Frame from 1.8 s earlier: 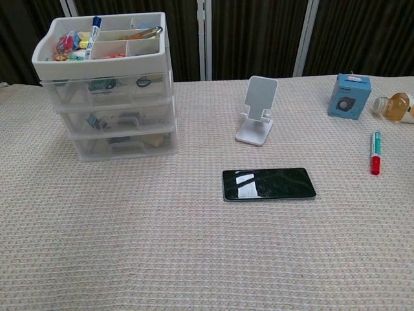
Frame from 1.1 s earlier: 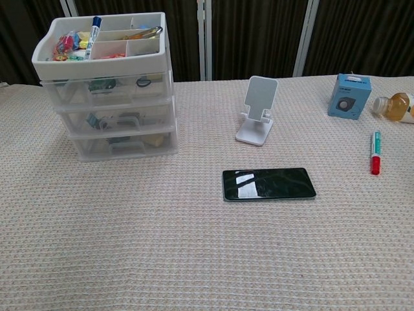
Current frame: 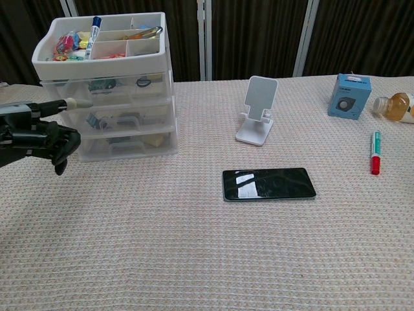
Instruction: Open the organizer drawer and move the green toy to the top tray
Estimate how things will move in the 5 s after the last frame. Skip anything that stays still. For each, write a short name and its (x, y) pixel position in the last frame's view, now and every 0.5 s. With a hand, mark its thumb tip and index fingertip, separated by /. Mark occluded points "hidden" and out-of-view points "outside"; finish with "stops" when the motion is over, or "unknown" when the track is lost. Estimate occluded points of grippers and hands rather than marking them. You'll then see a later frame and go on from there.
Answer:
green toy car: (102, 84) (102, 84) (102, 84) (102, 84) (104, 85) (105, 86) (105, 89) (103, 94) stops
clear plastic drawer: (110, 86) (110, 86) (110, 86) (110, 86) (112, 87) (113, 87) (114, 89) (114, 95) stops
left robot hand: (57, 161)/(92, 104) (92, 159)/(118, 106) (105, 156)/(126, 104) (111, 153)/(131, 101) (116, 152)/(135, 101) (119, 153)/(139, 101) (120, 156)/(142, 103) (116, 163)/(142, 109) (103, 167)/(133, 111) (69, 182)/(111, 114) (30, 170)/(76, 100)

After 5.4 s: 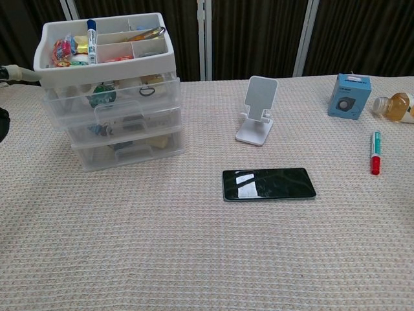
green toy car: (103, 95) (103, 95) (103, 96) (104, 104) (105, 115) (105, 120) stops
clear plastic drawer: (113, 97) (113, 97) (114, 99) (116, 107) (119, 118) (120, 123) stops
left robot hand: (0, 139)/(41, 77) (3, 141)/(65, 88) (3, 153)/(73, 100) (4, 159)/(79, 112) (2, 169)/(84, 128) (0, 172)/(82, 130) (0, 113)/(48, 77) (0, 39)/(6, 10) outside (63, 67)/(77, 34) (92, 75)/(90, 45)

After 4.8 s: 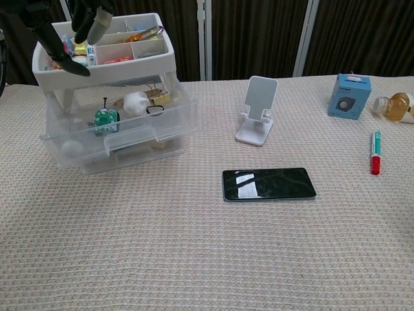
left robot hand: (90, 74)/(91, 44) (94, 83)/(97, 52) (91, 104)/(119, 75) (92, 116)/(118, 92) (78, 112)/(105, 91) (78, 119)/(105, 100) (79, 126)/(107, 106) (77, 127)/(105, 108) (83, 129)/(111, 111) (86, 129)/(109, 112) (83, 121)/(103, 103)
right robot hand: outside outside (411, 206)/(405, 216) (408, 212)/(402, 223) (404, 224)/(398, 235) (401, 228)/(396, 239) (399, 203)/(394, 214) (396, 186)/(391, 197) (393, 189)/(388, 201) (392, 191)/(387, 203) (392, 194)/(387, 206)

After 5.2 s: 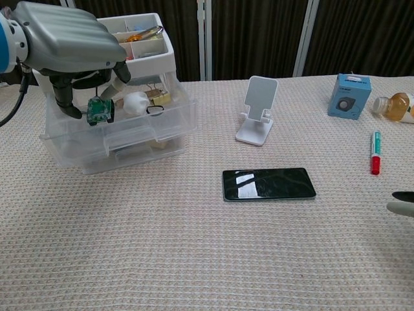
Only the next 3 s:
green toy car: (100, 110) (80, 78) (19, 86) (1, 142) (6, 193) hidden hidden
left robot hand: (82, 117)/(102, 99) (59, 87)/(80, 63) (3, 93)/(17, 67) (0, 144)/(1, 119) (0, 187)/(11, 159) outside outside
right robot hand: (392, 194)/(387, 207) (394, 195)/(389, 206) (397, 187)/(390, 199) (406, 162)/(398, 173) (408, 159)/(400, 170) (410, 158)/(402, 169) (413, 153)/(406, 163)

